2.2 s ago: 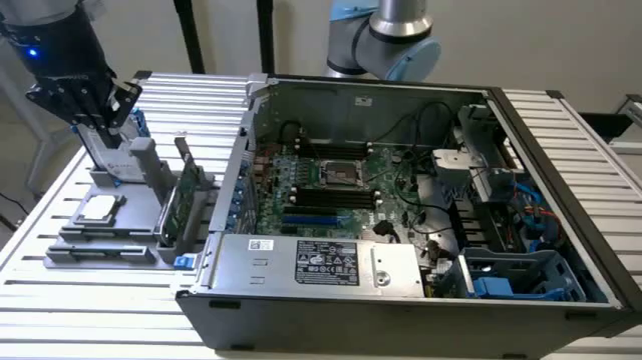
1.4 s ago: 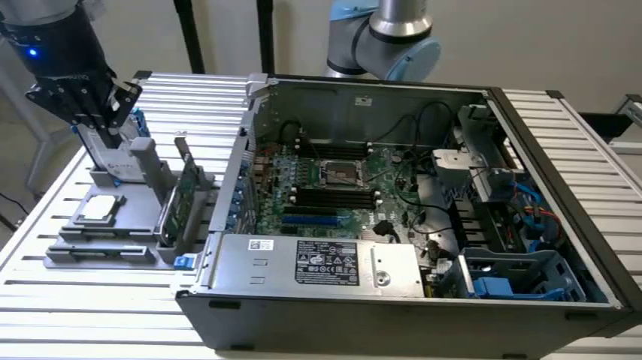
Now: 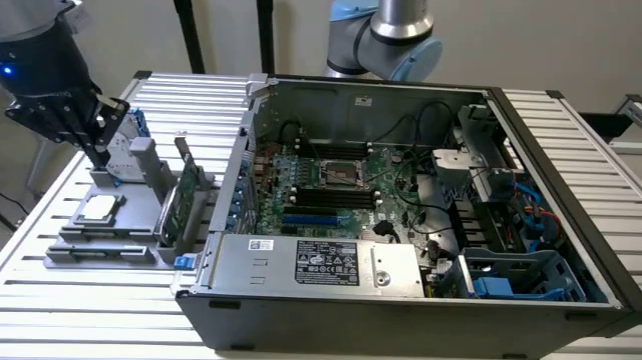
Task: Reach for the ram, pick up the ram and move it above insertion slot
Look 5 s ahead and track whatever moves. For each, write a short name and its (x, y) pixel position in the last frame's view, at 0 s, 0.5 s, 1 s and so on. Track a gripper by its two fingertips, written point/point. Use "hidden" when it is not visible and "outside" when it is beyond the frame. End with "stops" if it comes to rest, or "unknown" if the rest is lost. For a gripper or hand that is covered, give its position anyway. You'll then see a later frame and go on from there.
gripper: (106, 162)/(106, 162) (92, 174)/(91, 174) (77, 184)/(77, 184) (74, 185)/(73, 185) stops

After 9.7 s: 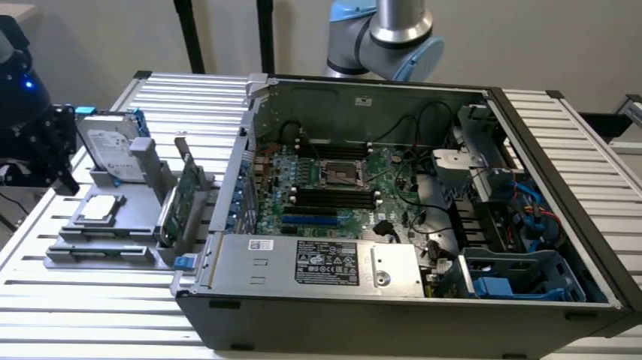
gripper: (72, 194)/(71, 195) (73, 195)/(72, 196) (74, 193)/(71, 198) (78, 190)/(70, 207) (82, 195)/(73, 211) (85, 199)/(77, 216) (87, 204)/(80, 220) (90, 209)/(82, 225) (92, 215)/(84, 231) (93, 221)/(86, 238) (95, 227)/(88, 243)

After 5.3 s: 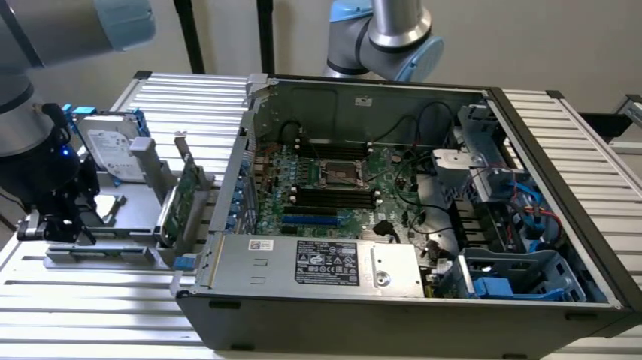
gripper: (96, 230)/(89, 246) (98, 234)/(91, 251) (101, 238)/(94, 255) (103, 242)/(97, 258) (106, 245)/(100, 262) (108, 248)/(101, 264) (107, 248)/(100, 265) (107, 248)/(100, 265) (107, 248)/(100, 265) (106, 249)/(100, 265) (104, 255)/(103, 259)

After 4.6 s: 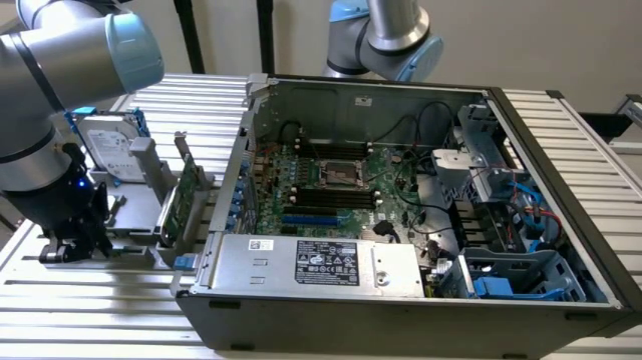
green RAM stick: (98, 253) (98, 254) (98, 254) (98, 254) (98, 254) (98, 254) (98, 254) (97, 253) (94, 250) (88, 242) (82, 233)
gripper: (106, 251)/(101, 263) (104, 256)/(103, 258) (104, 256)/(103, 258) (104, 256)/(103, 258) (104, 256)/(103, 258) (104, 256)/(103, 258) (104, 256)/(103, 258) (103, 255)/(102, 257) (100, 251)/(99, 253) (93, 243)/(92, 245) (87, 234)/(86, 236)

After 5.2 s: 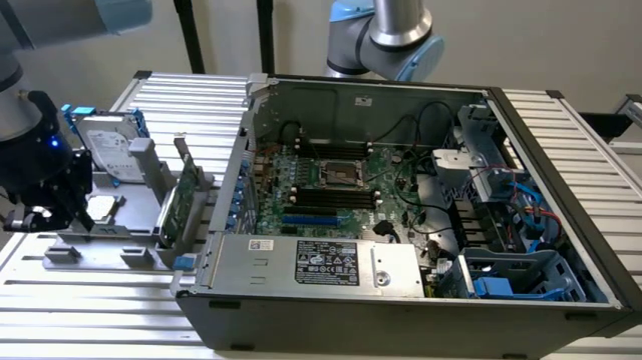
green RAM stick: (79, 230) (77, 218) (78, 207) (81, 196) (85, 185) (96, 174) (109, 165) (128, 162) (146, 160) (166, 157) (183, 155)
gripper: (86, 230)/(85, 232) (85, 220)/(84, 222) (86, 209)/(84, 211) (90, 197)/(89, 199) (97, 185)/(96, 187) (106, 171)/(104, 173) (121, 164)/(120, 166) (141, 161)/(140, 163) (161, 158)/(160, 160) (180, 156)/(179, 158) (199, 154)/(198, 156)

